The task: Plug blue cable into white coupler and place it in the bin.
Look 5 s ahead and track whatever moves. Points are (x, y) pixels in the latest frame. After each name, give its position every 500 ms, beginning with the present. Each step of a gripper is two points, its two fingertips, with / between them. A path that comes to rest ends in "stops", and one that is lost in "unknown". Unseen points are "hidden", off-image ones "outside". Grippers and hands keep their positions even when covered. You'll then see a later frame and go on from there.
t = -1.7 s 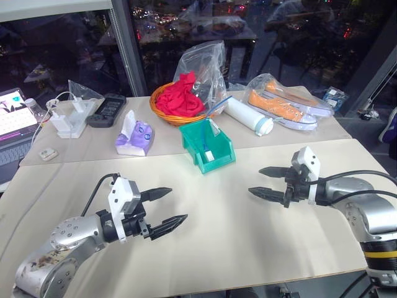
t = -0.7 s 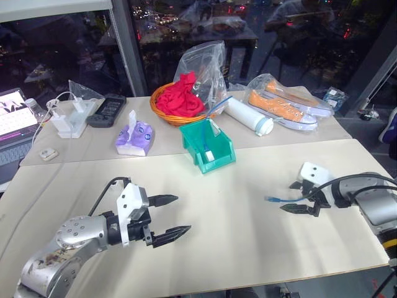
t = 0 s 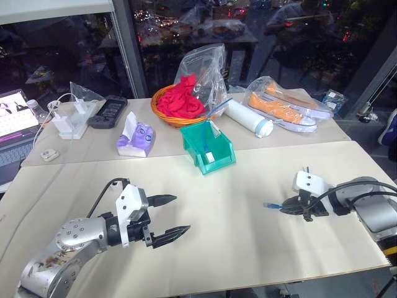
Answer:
blue ethernet cable: (296, 195) (274, 200) (252, 205) (237, 209) (235, 209) (234, 209) (234, 209) (234, 208) (233, 194) (234, 184) (235, 183)
left gripper: (177, 197)/(191, 226) (176, 194)/(191, 222) (175, 191)/(190, 218) (176, 188)/(191, 216) (172, 195)/(183, 220) (182, 199)/(189, 224) (200, 205)/(205, 232) (206, 217)/(208, 231) (209, 207)/(211, 212) (213, 197)/(214, 202) (214, 196)/(215, 201)
right gripper: (282, 204)/(280, 210) (256, 210)/(254, 215) (231, 215)/(229, 221) (214, 216)/(212, 226) (225, 201)/(222, 217) (239, 188)/(233, 201) (239, 182)/(232, 195) (240, 180)/(233, 193) (236, 203)/(228, 214) (229, 212)/(223, 221) (222, 203)/(219, 209)

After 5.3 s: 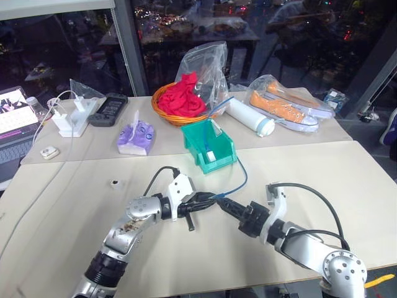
blue ethernet cable: (236, 183) (236, 182) (237, 179) (236, 176) (236, 173) (234, 171) (255, 151) (247, 142) stops
left gripper: (215, 195)/(216, 201) (215, 194)/(217, 200) (216, 192)/(218, 198) (216, 191)/(218, 196) (215, 189)/(218, 195) (208, 183)/(216, 197) (159, 168)/(172, 176) (117, 196)/(134, 194) (103, 194)/(130, 194) (105, 186)/(126, 186) (114, 186)/(127, 184)
right gripper: (218, 198)/(217, 202) (214, 192)/(216, 197) (220, 191)/(221, 194) (219, 189)/(220, 193) (218, 187)/(220, 191) (216, 185)/(218, 189) (231, 166)/(233, 169) (224, 165)/(225, 169) (221, 165)/(221, 168) stops

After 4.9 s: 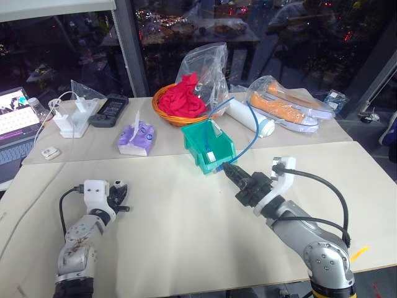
blue ethernet cable: (246, 141) (244, 140) (244, 141) (239, 150) (234, 158) (231, 164) (227, 165) (222, 166) (215, 165) (208, 165) (201, 170)
white coupler: (119, 185) (120, 184) (128, 184) (168, 191) (208, 198) (217, 201) (217, 202) (215, 203) (214, 204) (212, 205) (208, 204)
left gripper: (114, 186)/(127, 184) (115, 186)/(128, 184) (123, 186)/(135, 184) (163, 191)/(175, 193) (204, 197)/(214, 202) (213, 199)/(223, 206) (213, 200)/(223, 206) (212, 200)/(222, 207) (211, 201)/(221, 208) (209, 202)/(218, 208) (205, 202)/(214, 209)
right gripper: (223, 163)/(223, 166) (222, 163)/(221, 166) (222, 163)/(221, 167) (222, 173)/(220, 177) (223, 184)/(219, 187) (223, 191)/(219, 194) (222, 192)/(218, 195) (220, 191)/(216, 194) (218, 191)/(214, 194) (216, 192)/(211, 195) (210, 193)/(205, 196)

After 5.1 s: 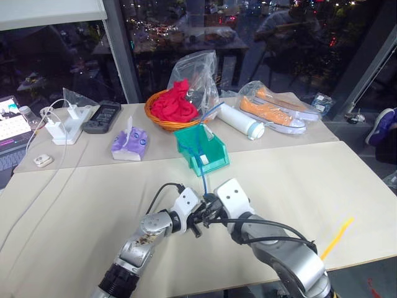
blue ethernet cable: (199, 171) (214, 161) (229, 152) (228, 158) (225, 160) (217, 166) (219, 168) (228, 160) (223, 163) (220, 166) (218, 167)
white coupler: (207, 204) (208, 203) (209, 202) (211, 202) (215, 202) stops
left gripper: (205, 202)/(213, 209) (204, 201)/(214, 208) (204, 200)/(214, 207) (206, 200)/(216, 206) (210, 201)/(220, 207) stops
right gripper: (208, 193)/(203, 196) (218, 185)/(214, 188) (229, 177)/(224, 180) (225, 182)/(221, 185) (220, 183)/(216, 186) (218, 190)/(213, 192) (220, 191)/(216, 194) (225, 184)/(221, 187) (223, 189)/(219, 191) (222, 190)/(218, 193) (221, 192)/(216, 194)

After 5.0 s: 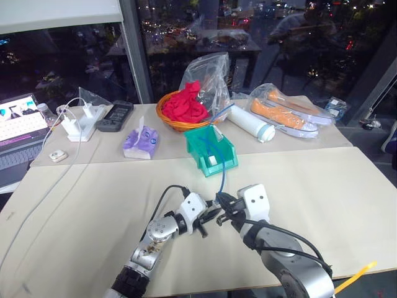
blue ethernet cable: (218, 167) (216, 169) (221, 169) (228, 171) (231, 171) (231, 171) (230, 170) (235, 157) (234, 162) (228, 166) (223, 169)
right gripper: (221, 192)/(216, 194) (219, 191)/(214, 193) (221, 191)/(217, 194) (224, 193)/(220, 196) (225, 193)/(221, 195) (225, 193)/(221, 196) (224, 193)/(220, 196) (233, 186)/(229, 188) (232, 189)/(228, 191) (226, 192)/(222, 195) (222, 196)/(218, 197)

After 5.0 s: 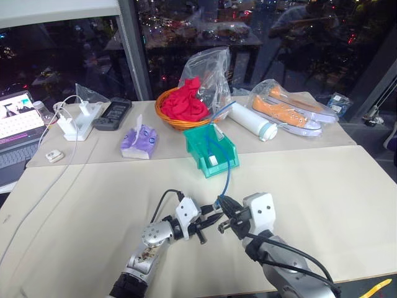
blue ethernet cable: (223, 169) (221, 168) (217, 168) (213, 170) (210, 172) (207, 175) (206, 176) (205, 177) (204, 177) (191, 185) (208, 172)
white coupler: (216, 208) (217, 208) (217, 209) (216, 211) (215, 212) (214, 214) (214, 214) (215, 213) (215, 212) (209, 213) (221, 204)
left gripper: (213, 207)/(224, 213) (213, 207)/(224, 213) (212, 207)/(223, 214) (211, 209)/(221, 215) (211, 210)/(221, 217) (211, 212)/(220, 218) (211, 212)/(220, 218) (212, 211)/(221, 217) (212, 211)/(221, 217) (215, 205)/(221, 219) (204, 203)/(216, 219)
right gripper: (222, 196)/(218, 197) (223, 196)/(219, 198) (222, 197)/(217, 199) (220, 198)/(215, 200) (219, 200)/(214, 202) (217, 201)/(212, 204) (217, 202)/(212, 205) (216, 203)/(211, 205) (215, 202)/(210, 205) (207, 207)/(203, 210) (222, 192)/(217, 193)

